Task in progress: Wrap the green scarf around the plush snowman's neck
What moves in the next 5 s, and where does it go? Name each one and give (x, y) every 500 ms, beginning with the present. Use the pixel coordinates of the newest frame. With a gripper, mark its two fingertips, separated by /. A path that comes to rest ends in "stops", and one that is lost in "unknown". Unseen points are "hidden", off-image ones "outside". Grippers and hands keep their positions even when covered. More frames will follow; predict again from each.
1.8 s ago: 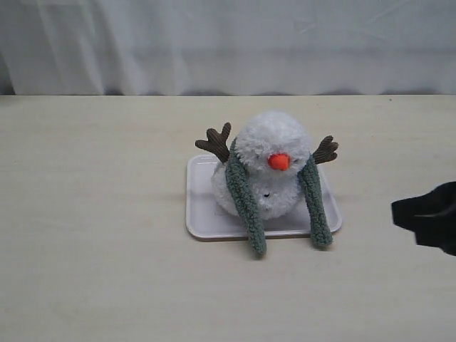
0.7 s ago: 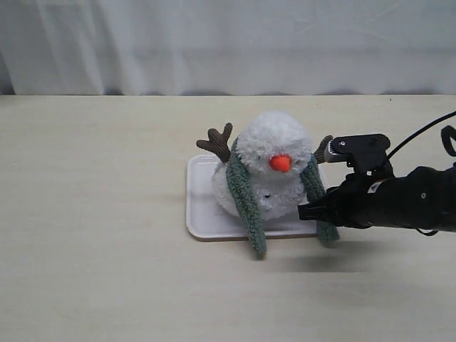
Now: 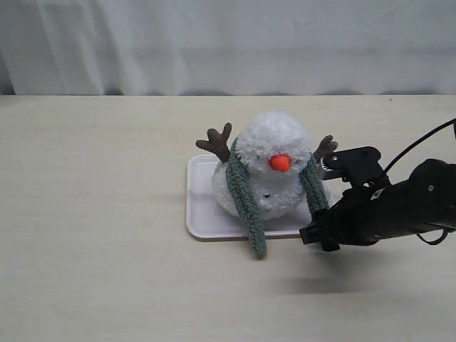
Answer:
green scarf: (276, 194) (276, 196) (273, 197) (262, 197) (260, 197) (257, 196) (257, 194) (258, 190) (265, 183) stops
robot's right gripper: (310, 235)/(344, 226) (325, 232)/(331, 231) (316, 245)/(318, 244) (260, 225)/(262, 225) (245, 234)/(254, 233) (237, 245)/(260, 242) (248, 238)/(256, 237) (253, 227)/(255, 226) (269, 209)/(271, 208) (258, 219)/(276, 210) (244, 228)/(271, 223)

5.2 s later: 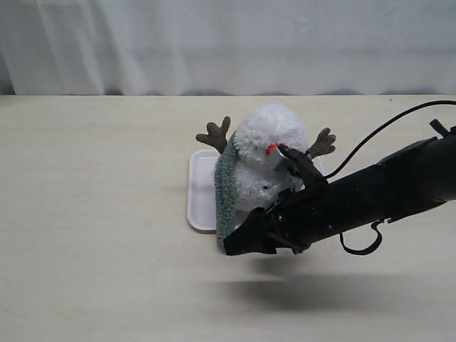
robot's right gripper: (227, 246)/(252, 244) (217, 240)/(220, 240) (273, 122)/(275, 120) outside stops

